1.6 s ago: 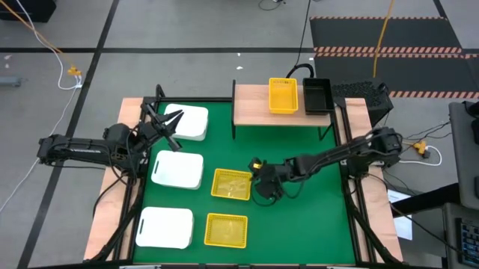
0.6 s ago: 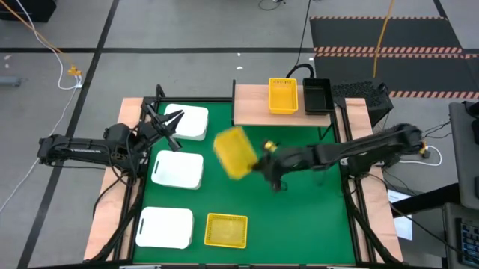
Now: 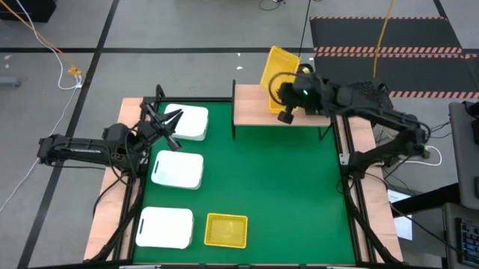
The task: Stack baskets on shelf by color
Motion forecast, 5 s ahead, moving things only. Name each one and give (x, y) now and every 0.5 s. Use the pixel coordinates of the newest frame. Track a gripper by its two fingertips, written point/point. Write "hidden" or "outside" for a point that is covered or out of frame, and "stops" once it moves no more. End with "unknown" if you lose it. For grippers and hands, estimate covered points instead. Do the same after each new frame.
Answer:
yellow basket: (280, 70) (282, 82) (285, 92) stops
yellow basket: (226, 230) (226, 230) (226, 230) (226, 230) (226, 230) (226, 230) (226, 230) (227, 225) (228, 207) (228, 204) (229, 201)
robot's right gripper: (278, 91)/(278, 91) (286, 96)/(286, 96) (288, 107)/(288, 107) (290, 107)/(291, 102) (278, 135)/(278, 131) (260, 198)/(257, 193) (249, 220)/(245, 217) (245, 220)/(241, 218) (246, 210)/(246, 210) (254, 192)/(254, 192) (251, 202)/(245, 197)

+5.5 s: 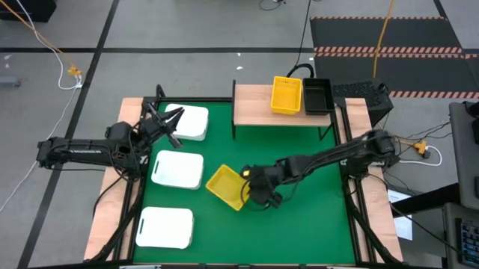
yellow basket: (228, 187) (274, 82) (290, 83) (289, 91) (288, 95) stops
robot's left gripper: (183, 107)/(184, 109) (183, 107)/(184, 109) (182, 106)/(183, 107) (181, 103)/(183, 105) (181, 103)/(183, 105) (181, 103)/(183, 105) (181, 103)/(183, 105) (183, 105)/(185, 107) (201, 107)/(203, 108) (207, 110)/(215, 116) (202, 114)/(207, 118)
robot's right gripper: (247, 194)/(247, 194) (277, 106)/(278, 106) (290, 98)/(290, 98) (291, 105)/(291, 105) (292, 112)/(292, 111) (291, 107)/(292, 103) (292, 107)/(293, 102) (265, 136)/(265, 131) (265, 142)/(265, 135) (279, 148)/(278, 142) (294, 141)/(294, 135)

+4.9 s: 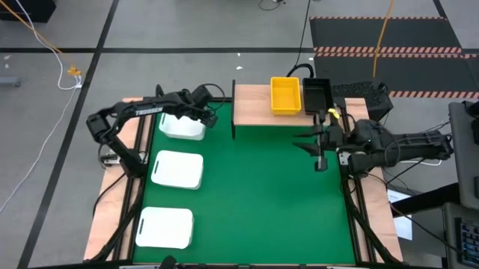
white basket: (183, 122) (183, 117) (184, 105) (209, 72) (246, 79) (252, 88) (249, 89) (252, 91) stops
robot's left gripper: (201, 113)/(208, 118) (206, 118)/(206, 118) (200, 106)/(200, 107) (227, 90)/(227, 90) (255, 104)/(255, 104) (258, 108)/(258, 109) (257, 109)/(257, 109) (257, 105)/(257, 111) (230, 99)/(233, 109) (195, 129)/(200, 137) (176, 121)/(183, 128)
robot's right gripper: (293, 141)/(293, 135) (293, 142)/(293, 135) (295, 142)/(295, 135) (293, 141)/(294, 134) (294, 141)/(294, 135) (294, 141)/(294, 135) (294, 142)/(294, 135) (293, 143)/(293, 136) (262, 152)/(263, 145) (216, 176)/(213, 171) (199, 180)/(196, 176)

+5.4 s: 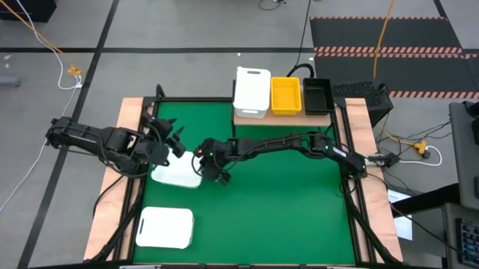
white basket: (177, 168) (192, 146) (207, 124) (227, 102) (248, 81) (254, 79) (256, 82) (258, 86) (256, 92) stops
robot's left gripper: (178, 119)/(185, 126) (180, 113)/(188, 121) (175, 108)/(183, 115) (174, 107)/(182, 114) (172, 104)/(181, 110) (172, 103)/(181, 110) (172, 103)/(181, 110) (172, 104)/(181, 110) (172, 104)/(181, 110) (175, 111)/(184, 117) (200, 178)/(204, 183)
robot's right gripper: (203, 174)/(200, 171) (213, 174)/(213, 174) (226, 135)/(226, 135) (238, 93)/(238, 93) (249, 94)/(249, 94) (254, 97)/(254, 97) (254, 102)/(254, 102) (256, 104)/(256, 103) (252, 102)/(254, 96) (241, 170)/(239, 164) (250, 170)/(249, 164)

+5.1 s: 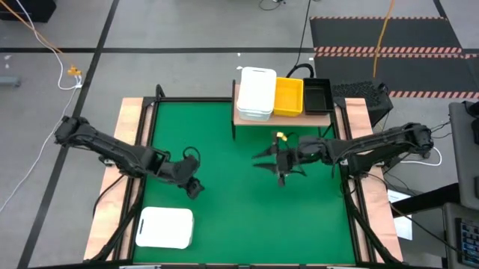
white basket: (165, 228) (164, 228) (163, 227) (162, 226) (166, 223) (184, 185) (204, 117) (220, 44) (244, 57) (258, 67) (254, 73)
robot's left gripper: (201, 184)/(205, 190) (194, 223)/(201, 228) (190, 231)/(197, 235) (183, 223)/(191, 229) (192, 231)/(192, 231) (179, 206)/(179, 207) (206, 149)/(206, 149) (216, 80)/(216, 80) (244, 83)/(244, 83) (247, 90)/(247, 90) (246, 96)/(246, 96)
robot's right gripper: (252, 163)/(251, 157) (260, 133)/(261, 126) (261, 128)/(262, 122) (260, 130)/(262, 124) (260, 131)/(262, 125) (267, 131)/(269, 124) (283, 129)/(284, 123) (281, 130)/(283, 124) (285, 123)/(288, 117) stops

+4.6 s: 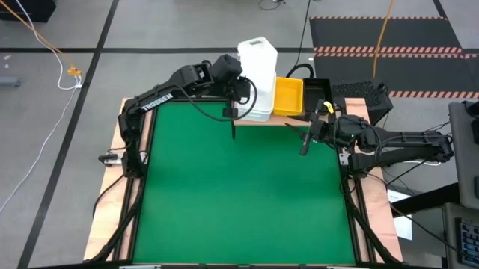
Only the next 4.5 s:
white basket: (257, 68) (253, 74) (256, 90) (255, 90) (255, 90) (255, 89) (255, 88) (256, 86) (258, 82) (254, 83)
robot's left gripper: (246, 91)/(246, 92) (244, 98)/(244, 98) (245, 99)/(245, 103) (253, 97)/(253, 102) (244, 101)/(244, 106) (243, 100)/(243, 105) (246, 103)/(246, 108) (247, 102)/(247, 102) (250, 101)/(250, 101) (243, 104)/(243, 104)
robot's right gripper: (287, 122)/(289, 116) (287, 122)/(289, 116) (287, 122)/(289, 116) (285, 122)/(288, 116) (278, 106)/(282, 101) (278, 105)/(282, 100) (278, 105)/(282, 100) (279, 103)/(282, 98) (273, 105)/(277, 100) (270, 106)/(273, 101)

